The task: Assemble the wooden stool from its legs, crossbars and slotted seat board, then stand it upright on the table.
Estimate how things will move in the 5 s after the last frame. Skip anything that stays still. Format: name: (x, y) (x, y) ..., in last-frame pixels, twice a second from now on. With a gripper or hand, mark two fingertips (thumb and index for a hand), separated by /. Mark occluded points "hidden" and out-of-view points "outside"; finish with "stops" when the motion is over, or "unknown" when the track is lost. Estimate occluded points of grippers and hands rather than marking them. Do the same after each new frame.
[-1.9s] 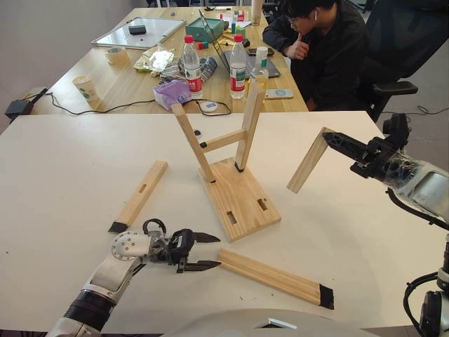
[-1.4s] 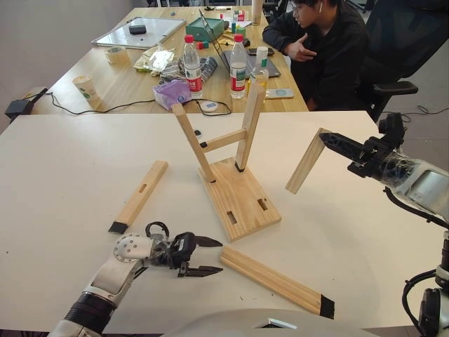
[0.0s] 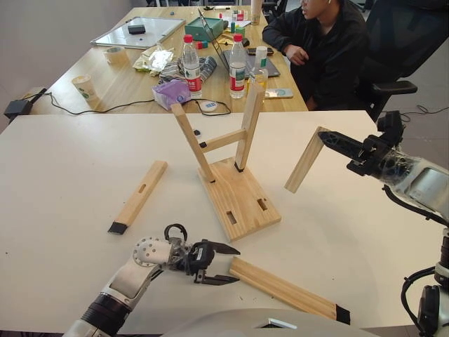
slotted wooden leg with black tip: (289, 290) (290, 278) (283, 249) (258, 263) (255, 263) (253, 264) (251, 265) (251, 265) (251, 265) (251, 265) (251, 271)
left gripper: (241, 253)/(240, 279) (238, 258)/(239, 279) (227, 248)/(233, 265) (207, 260)/(211, 263) (200, 241)/(206, 240) (192, 221)/(200, 218) (191, 214)/(198, 217) (198, 225)/(201, 248) (206, 236)/(204, 279) (208, 243)/(204, 272) (207, 254)/(204, 274)

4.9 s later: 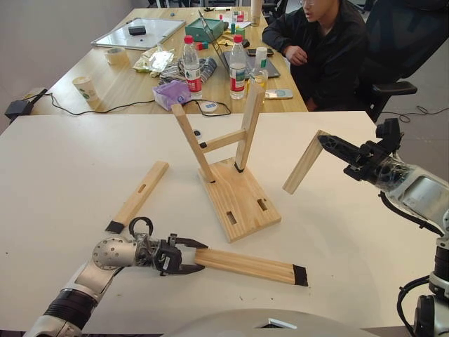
slotted wooden leg with black tip: (251, 267) (251, 290) (231, 268) (211, 247) (194, 230) (194, 230) (198, 234) (207, 243) (215, 251) (219, 248) (220, 249)
short wooden crossbar: (305, 162) (306, 163) (304, 165) (301, 168) (300, 170) (301, 173) (297, 175) (285, 182) (272, 184) (256, 166) (267, 154)
left gripper: (208, 247)/(205, 267) (201, 284)/(199, 301) (195, 273)/(197, 292) (188, 262)/(195, 282) (185, 244)/(194, 263) (196, 196)/(200, 207) (204, 196)/(209, 198) (203, 206)/(212, 214) (205, 214)/(218, 228) (225, 208)/(240, 230) (231, 218)/(246, 244)
right gripper: (320, 136)/(318, 138) (320, 136)/(318, 139) (318, 139)/(316, 142) (316, 142)/(313, 144) (315, 144)/(312, 146) (316, 147)/(313, 149) (312, 149)/(309, 151) (296, 155)/(293, 158) (280, 158)/(276, 160) (261, 142)/(256, 146) (272, 131)/(268, 134)
hand on the left: (304, 52)/(307, 60) (307, 46)/(307, 54) (306, 48)/(306, 57) (305, 51)/(306, 60) (303, 54)/(305, 63) (301, 57)/(303, 68) (299, 59)/(301, 70) (297, 63)/(298, 74) (295, 66)/(295, 78) outside (300, 69)/(299, 78)
hand on the right: (313, 104)/(309, 110) (314, 100)/(310, 107) (315, 102)/(310, 108) (315, 103)/(311, 109) (317, 104)/(312, 110) (324, 107)/(319, 110) (321, 106)/(315, 109) (322, 105)/(315, 109) stops

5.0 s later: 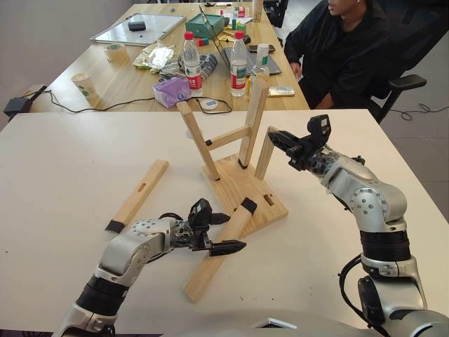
slotted wooden leg with black tip: (220, 249) (229, 267) (234, 270) (237, 268) (239, 267) (239, 267) (239, 267) (239, 267) (237, 260) (236, 253) (235, 246)
short wooden crossbar: (267, 154) (274, 157) (276, 168) (278, 170) (277, 173) (272, 177) (271, 180) (274, 177) (264, 187) (254, 198) (243, 208)
left gripper: (231, 218)/(246, 244) (244, 239)/(255, 273) (227, 256)/(220, 293) (209, 302)/(201, 326) (199, 314)/(186, 334) (189, 309)/(165, 336) (184, 315)/(156, 336) (158, 282)/(145, 336) (166, 255)/(159, 302) (174, 228)/(172, 269) (182, 201)/(185, 235)
right gripper: (272, 131)/(268, 134) (281, 133)/(277, 136) (283, 145)/(279, 148) (284, 147)/(281, 150) (283, 151)/(279, 153) (279, 154)/(274, 157) (276, 158)/(272, 161) (280, 154)/(276, 157) (268, 164)/(264, 167) (257, 173)/(252, 177) (246, 182)/(240, 187)
hand on the left: (300, 69)/(299, 78) (259, 38)/(252, 42) (257, 39)/(251, 44) (258, 40)/(251, 45) (265, 37)/(260, 39) (276, 30)/(275, 27) (277, 27)/(274, 23) (276, 31)/(273, 27) (276, 29)/(273, 26) (276, 28)/(273, 24) (276, 26)/(273, 22)
hand on the right: (325, 103)/(316, 108) (294, 55)/(288, 60) outside outside outside (283, 34)/(276, 29) (283, 30)/(276, 26) (282, 35)/(274, 31) (282, 34)/(274, 29) stops

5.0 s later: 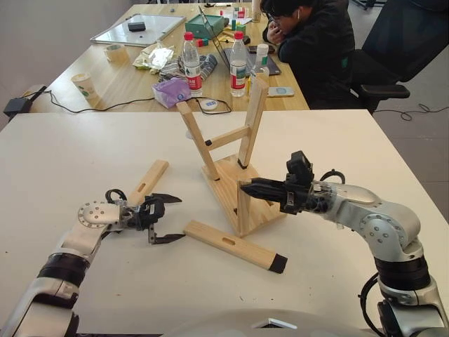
slotted wooden leg with black tip: (235, 246) (235, 246) (235, 246) (235, 246) (235, 245) (235, 244) (234, 243) (234, 240) (234, 237) (268, 202) (269, 128)
short wooden crossbar: (243, 208) (229, 210) (230, 217) (231, 225) (231, 230) (231, 231) (231, 231) (232, 228) (234, 221) (279, 175) (304, 76)
left gripper: (182, 201)/(185, 235) (187, 201)/(190, 236) (185, 206)/(186, 241) (183, 211)/(182, 247) (183, 213)/(181, 249) (185, 212)/(186, 247) (187, 210)/(190, 245) (178, 192)/(185, 223) (162, 163)/(173, 189) (181, 188)/(190, 210) (245, 159)/(260, 176)
right gripper: (246, 182)/(240, 187) (230, 185)/(224, 190) (232, 197)/(227, 203) (234, 210)/(229, 217) (240, 219)/(235, 230) (252, 225)/(247, 243) (263, 231)/(259, 255) (268, 234)/(264, 258) (269, 235)/(264, 255) (309, 207)/(303, 227) (321, 144)/(314, 164)
hand on the left: (276, 26)/(273, 22) (276, 29)/(274, 26) (276, 31)/(273, 27) (275, 32)/(272, 29) (273, 34)/(270, 32) (270, 36)/(266, 37) (267, 39)/(262, 42) (266, 40)/(261, 44) (267, 39)/(262, 44) (268, 36)/(264, 35) (269, 34)/(265, 38)

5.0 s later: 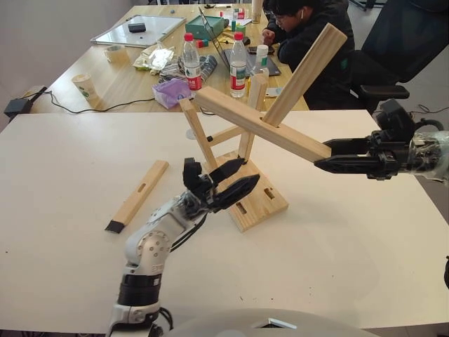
slotted wooden leg with black tip: (269, 128) (259, 121) (253, 119) (250, 117) (249, 115) (238, 127) (211, 152) (217, 176) (218, 180) stops
short wooden crossbar: (304, 76) (297, 66) (295, 65) (298, 56) (297, 54) (283, 81) (253, 134) (253, 163) (255, 167) (254, 168) (256, 171)
left gripper: (245, 159)/(260, 176) (253, 118)/(269, 120) (257, 112)/(276, 112) (262, 101)/(274, 95) (260, 99)/(273, 92) (252, 114)/(265, 111) (227, 146)/(241, 151) (233, 165)/(243, 176) (235, 170)/(245, 183) (235, 171)/(245, 184) (237, 172)/(246, 186)
right gripper: (321, 144)/(314, 164) (312, 140)/(303, 159) (307, 142)/(299, 161) (309, 143)/(301, 162) (309, 140)/(301, 164) (322, 124)/(319, 144) (346, 112)/(339, 131) (346, 113)/(338, 133) (345, 118)/(336, 138) (346, 122)/(336, 143) (346, 125)/(335, 145)

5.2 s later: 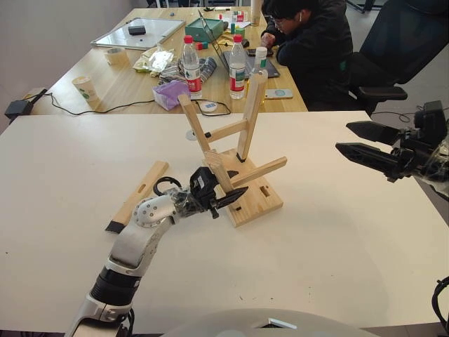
slotted wooden leg with black tip: (223, 181) (234, 175) (238, 173) (237, 174) (237, 175) (235, 177) (233, 181) (233, 181) (230, 181) stops
left gripper: (239, 172)/(248, 187) (246, 171)/(255, 185) (248, 169)/(257, 183) (248, 169)/(257, 183) (248, 170)/(257, 183) (247, 171)/(257, 185) (245, 174)/(255, 187) (245, 174)/(254, 187) (243, 174)/(253, 187) (212, 197)/(221, 217) (175, 206)/(186, 230)
right gripper: (346, 125)/(335, 145) (345, 124)/(334, 145) (338, 99)/(323, 121) (246, 95)/(235, 115) (226, 70)/(219, 82) (221, 92)/(217, 96) (218, 151)/(217, 154) (227, 151)/(226, 154) (245, 114)/(243, 117) (280, 75)/(278, 78) (313, 45)/(310, 49)

